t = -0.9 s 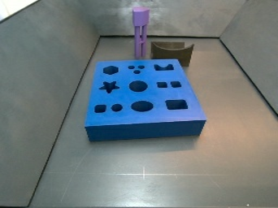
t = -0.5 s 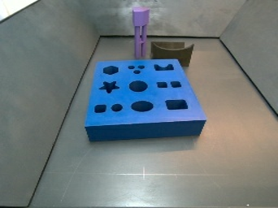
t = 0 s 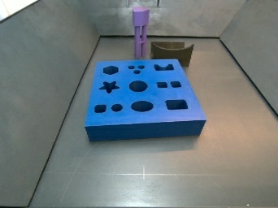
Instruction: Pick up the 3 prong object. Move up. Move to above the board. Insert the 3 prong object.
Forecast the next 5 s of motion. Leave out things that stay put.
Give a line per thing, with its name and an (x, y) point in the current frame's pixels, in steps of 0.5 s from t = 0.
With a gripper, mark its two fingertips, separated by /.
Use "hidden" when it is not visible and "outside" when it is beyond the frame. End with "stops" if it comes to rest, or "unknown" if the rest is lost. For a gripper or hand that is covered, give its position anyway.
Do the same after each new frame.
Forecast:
purple three-prong object: (141, 30) (141, 30) (141, 30) (141, 29) (141, 29) (141, 16) (141, 3) hidden hidden hidden hidden
gripper: (158, 7)/(131, 7) (156, 17)/(130, 17) (150, 22)/(135, 22) (148, 21)/(137, 21) (148, 22)/(136, 22) (149, 8)/(137, 8) outside outside outside outside outside

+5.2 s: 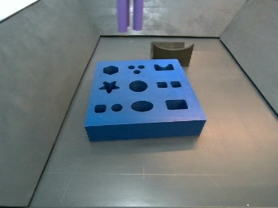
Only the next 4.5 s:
purple three-prong object: hidden hidden hidden (145, 8) (141, 19) (132, 25) (132, 29) (135, 32) (139, 39) (143, 53)
gripper: outside outside outside outside (150, 9)/(143, 3) (139, 14)/(138, 8) (137, 20)/(136, 14) (144, 28)/(140, 22) (145, 32)/(142, 27) (147, 49)/(146, 43)

